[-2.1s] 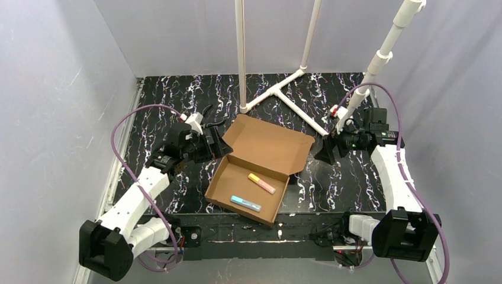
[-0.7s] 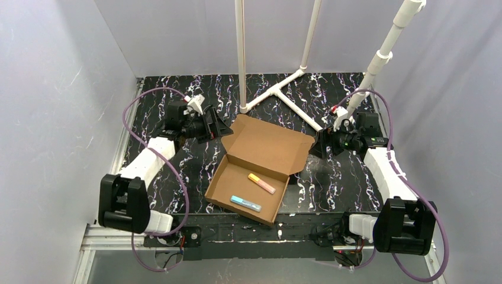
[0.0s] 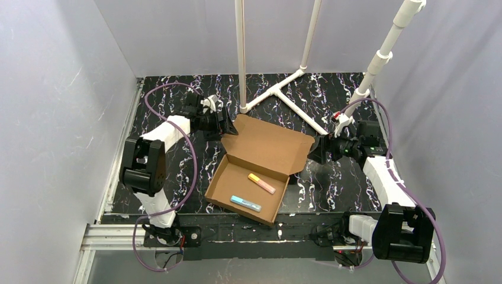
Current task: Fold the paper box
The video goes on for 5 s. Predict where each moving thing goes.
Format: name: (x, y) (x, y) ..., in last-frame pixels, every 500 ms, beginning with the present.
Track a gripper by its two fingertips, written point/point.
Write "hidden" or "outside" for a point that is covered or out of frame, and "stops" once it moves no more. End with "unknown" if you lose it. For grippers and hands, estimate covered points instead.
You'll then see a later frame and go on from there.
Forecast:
robot's left gripper: (223, 139)/(238, 133) (225, 137)/(239, 132) (226, 136)/(240, 132) (227, 135)/(240, 131) (226, 131)/(240, 127) (230, 134)/(241, 131) (231, 137)/(231, 137) (224, 134)/(225, 134) (228, 132)/(229, 132) (233, 131)/(234, 132) (234, 135)/(235, 135)
robot's right gripper: (308, 155)/(322, 148) (309, 154)/(322, 147) (309, 155)/(322, 148) (310, 156)/(322, 148) (310, 155)/(322, 147) (310, 156)/(322, 148) (310, 157)/(322, 148) (313, 159)/(322, 146) (312, 162)/(319, 145) (309, 158)/(315, 140) (307, 136)/(315, 119)

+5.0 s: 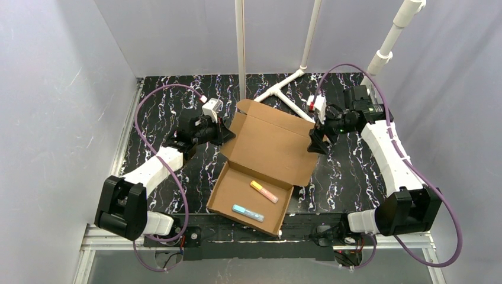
brown cardboard box: (264, 164) (264, 161) (264, 156) (265, 152) (275, 149) (284, 161) (285, 164) (285, 165) (282, 159) stops
orange and pink marker: (264, 192) (261, 189) (260, 185) (262, 180) (280, 171) (293, 180) (296, 182) (294, 181) (289, 177) stops
light blue marker: (248, 213) (244, 209) (242, 204) (244, 198) (269, 190) (289, 202) (293, 204) (292, 203) (285, 198) stops
robot's left gripper: (235, 134)/(235, 135) (235, 130)/(236, 130) (236, 126)/(236, 126) (231, 120)/(239, 124) (214, 125)/(226, 130) (201, 135)/(213, 132) (208, 135)/(218, 131) (221, 130)/(226, 131) (237, 149)/(242, 154) (246, 146)/(252, 152) (214, 147)/(222, 150)
robot's right gripper: (307, 149)/(314, 131) (299, 121)/(307, 104) (287, 127)/(293, 114) (289, 115)/(289, 115) (289, 112)/(289, 112) (291, 121)/(291, 121) (290, 122)/(290, 122) (289, 123)/(289, 123) (288, 119)/(288, 119) stops

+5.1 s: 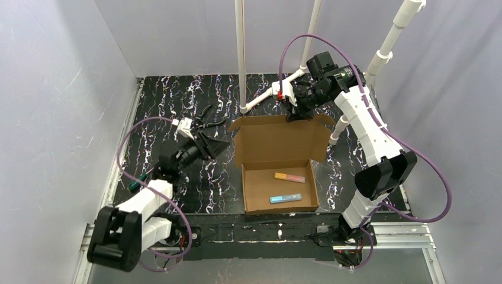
brown cardboard box: (281, 162) (282, 161) (282, 160) (282, 163) (282, 161) (281, 160) (280, 161) (273, 160) (260, 147) (256, 139) (256, 137)
orange and pink marker: (289, 177) (289, 177) (289, 177) (290, 181) (290, 178) (289, 176) (289, 176) (285, 174) (270, 155) (264, 144) (264, 143)
light blue marker: (285, 198) (286, 198) (283, 197) (286, 201) (286, 199) (286, 196) (288, 196) (287, 195) (277, 174) (273, 162) (273, 161)
robot's left gripper: (221, 142)/(229, 142) (241, 141)/(246, 146) (244, 138)/(249, 142) (240, 139)/(243, 143) (215, 122)/(227, 132) (240, 111)/(250, 126) (250, 121)/(252, 124) (238, 124)/(239, 125) (226, 117)/(227, 118) (224, 114)/(225, 115) (231, 117)/(231, 118)
robot's right gripper: (286, 120)/(286, 120) (286, 121)/(286, 121) (287, 120)/(287, 120) (285, 121)/(285, 121) (288, 120)/(288, 120) (284, 120)/(284, 120) (281, 119)/(281, 119) (292, 124)/(297, 102) (310, 115)/(311, 115) (291, 102)/(291, 102) (278, 117)/(278, 117)

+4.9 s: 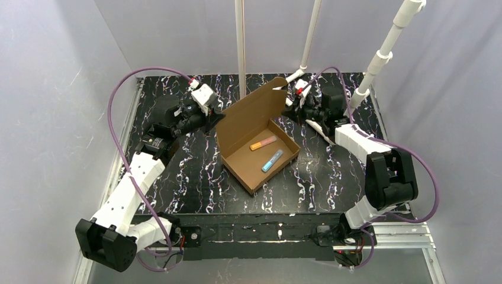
brown cardboard box: (256, 137) (257, 138) (257, 138) (258, 139) (262, 141) (264, 141) (263, 142) (262, 142) (261, 143) (262, 145) (264, 153)
robot's left gripper: (225, 113)/(226, 114) (228, 117)/(229, 117) (228, 117)/(229, 118) (230, 118)/(231, 118) (206, 118)/(223, 129) (203, 151)/(206, 151) (230, 151)/(233, 150) (232, 154)/(235, 153) (230, 157)/(233, 156) (229, 160)/(232, 159) (229, 161)/(232, 160)
robot's right gripper: (281, 112)/(281, 112) (283, 122)/(287, 113) (286, 113)/(295, 101) (284, 109)/(284, 109) (291, 113)/(291, 113) (294, 112)/(294, 112) (293, 112)/(293, 112) (292, 114)/(292, 114) (289, 115)/(290, 115) (285, 124)/(288, 122) (293, 137)/(294, 136)

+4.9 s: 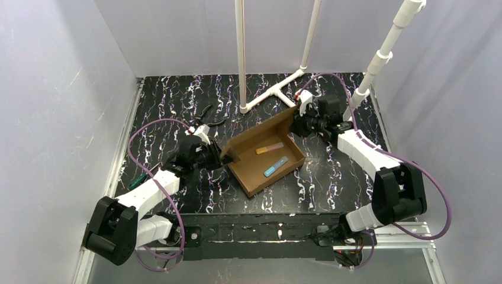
robot's left gripper: (229, 160)/(232, 159) (228, 163)/(231, 161) (215, 167)/(221, 165) (245, 156)/(250, 156) (255, 176)/(260, 177) (235, 164)/(249, 167) (220, 185)/(236, 177) (227, 181)/(239, 166) (223, 161)/(240, 160) (225, 142)/(240, 142) (228, 158)/(241, 154)
robot's right gripper: (289, 129)/(290, 128) (292, 142)/(299, 136) (299, 155)/(311, 139) (322, 174)/(331, 155) (323, 172)/(334, 154) (293, 154)/(294, 152) (297, 163)/(298, 140) (293, 182)/(285, 161) (301, 181)/(300, 161) (296, 180)/(298, 172) (310, 187)/(310, 177)

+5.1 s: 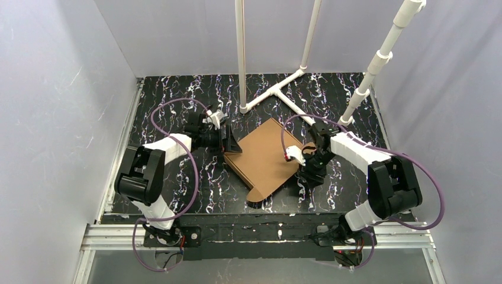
brown cardboard box: (267, 159) (270, 163) (270, 163) (270, 163) (270, 163) (270, 163) (270, 162) (271, 159) (273, 156) (278, 158) (279, 158)
robot's left gripper: (229, 153)/(242, 151) (237, 179)/(251, 175) (227, 172)/(242, 166) (230, 168)/(246, 165) (231, 168)/(248, 165) (234, 169)/(250, 165) (236, 171)/(251, 167) (232, 172)/(249, 167) (235, 171)/(251, 167) (237, 169)/(252, 164) (238, 168)/(253, 163)
robot's right gripper: (310, 188)/(310, 178) (304, 163)/(309, 152) (305, 161)/(315, 145) (295, 168)/(311, 162) (292, 166)/(304, 168) (289, 164)/(297, 170) (290, 162)/(290, 162) (292, 162)/(292, 162) (294, 157)/(295, 158) (298, 158)/(302, 160) (303, 156)/(307, 157)

